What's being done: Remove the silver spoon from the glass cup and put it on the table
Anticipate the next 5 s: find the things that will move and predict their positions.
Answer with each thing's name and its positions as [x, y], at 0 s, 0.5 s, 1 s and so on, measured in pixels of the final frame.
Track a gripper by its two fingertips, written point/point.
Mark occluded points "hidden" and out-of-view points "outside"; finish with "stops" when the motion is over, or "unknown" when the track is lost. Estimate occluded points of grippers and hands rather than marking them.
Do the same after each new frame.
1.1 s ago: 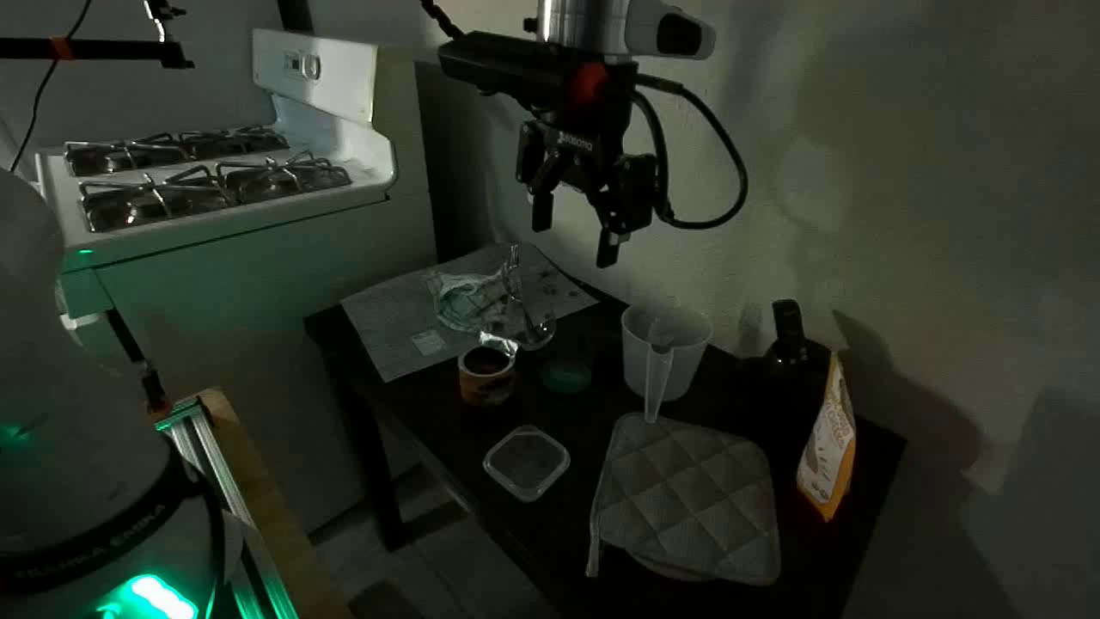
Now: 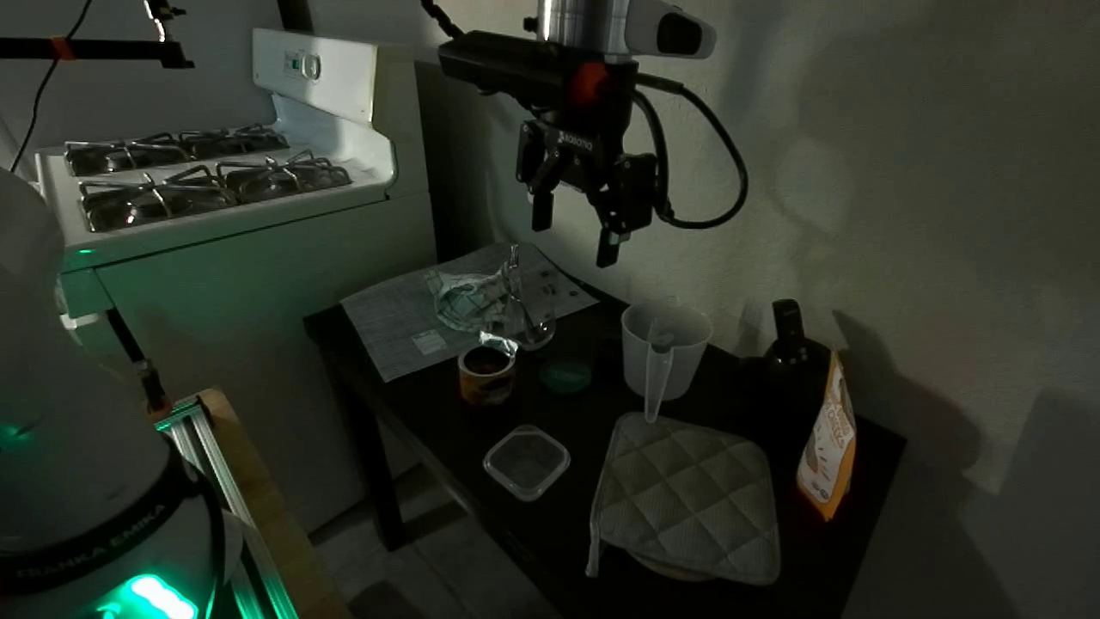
silver spoon: [521, 297] [521, 297] [521, 297] [521, 297] [521, 297] [521, 297] [521, 298] [522, 300] [522, 296] [512, 251] [480, 212]
gripper: [606, 265]/[545, 234] [602, 260]/[542, 229] [558, 263]/[496, 248] [535, 273]/[472, 266] [519, 266]/[459, 267] [512, 249]/[456, 260] [526, 252]/[484, 262] [520, 279]/[504, 283] [514, 278]/[509, 279] [507, 228]/[501, 229] [465, 197]/[460, 198]

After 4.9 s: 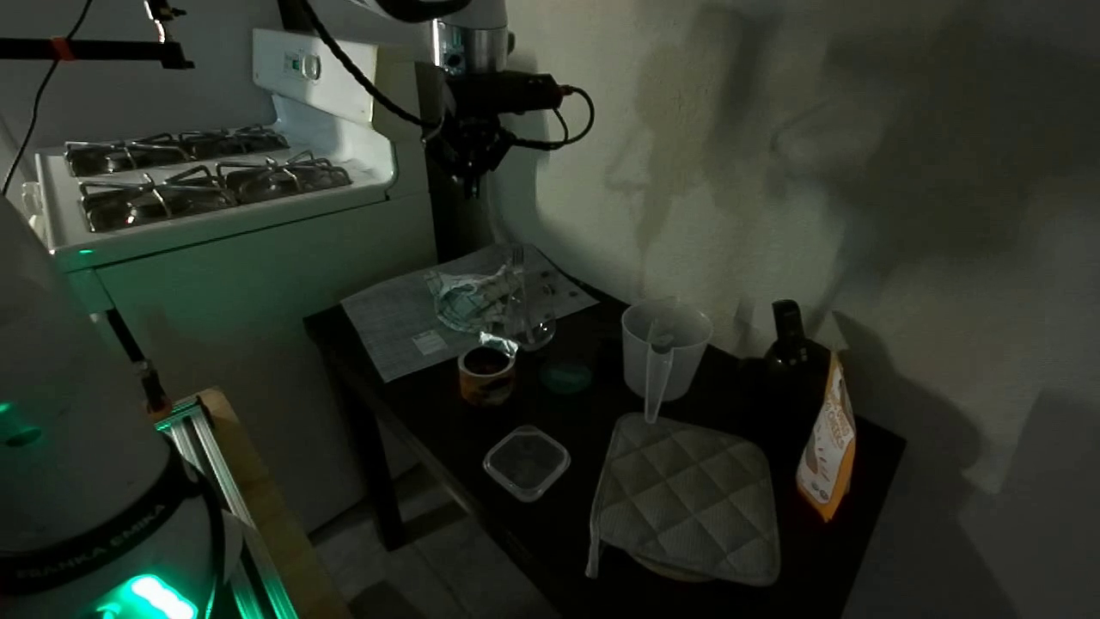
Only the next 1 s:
silver spoon: [483, 212] [464, 218] [469, 272]
gripper: [474, 196]/[468, 198] [458, 202]/[453, 205] [466, 236]/[460, 242]

